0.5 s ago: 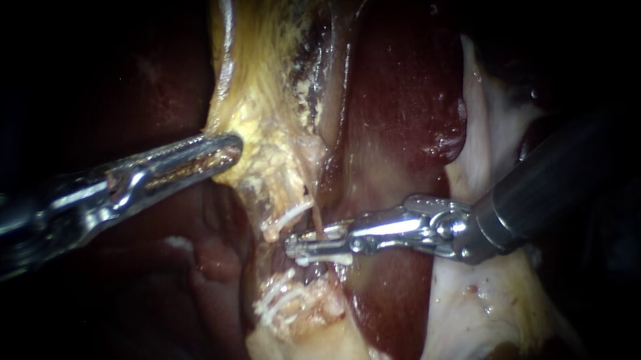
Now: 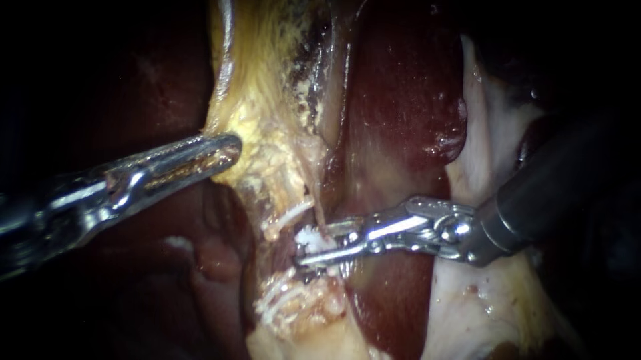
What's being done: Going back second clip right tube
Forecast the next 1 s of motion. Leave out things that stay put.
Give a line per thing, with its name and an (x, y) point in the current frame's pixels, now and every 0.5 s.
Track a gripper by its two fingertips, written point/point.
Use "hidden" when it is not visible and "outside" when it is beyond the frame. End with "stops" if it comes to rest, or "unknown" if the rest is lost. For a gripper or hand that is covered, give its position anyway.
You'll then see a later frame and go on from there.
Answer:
right gripper: (298, 243)/(297, 263) (333, 218)/(338, 266) (387, 162)/(394, 224)

